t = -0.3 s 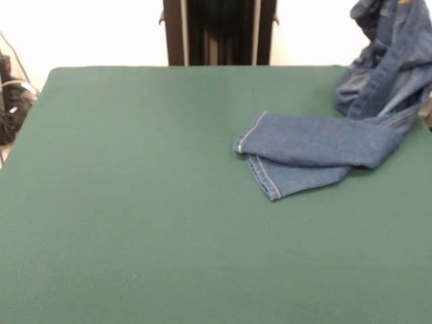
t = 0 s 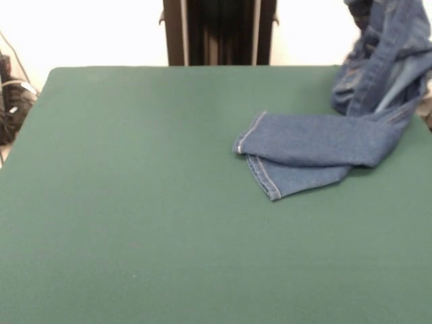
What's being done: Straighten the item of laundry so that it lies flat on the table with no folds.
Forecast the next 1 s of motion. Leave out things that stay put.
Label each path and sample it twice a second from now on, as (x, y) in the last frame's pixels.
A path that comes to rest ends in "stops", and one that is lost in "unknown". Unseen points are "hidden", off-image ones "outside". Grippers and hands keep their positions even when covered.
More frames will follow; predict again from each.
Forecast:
blue jeans: (352, 108) (336, 97) (338, 97)

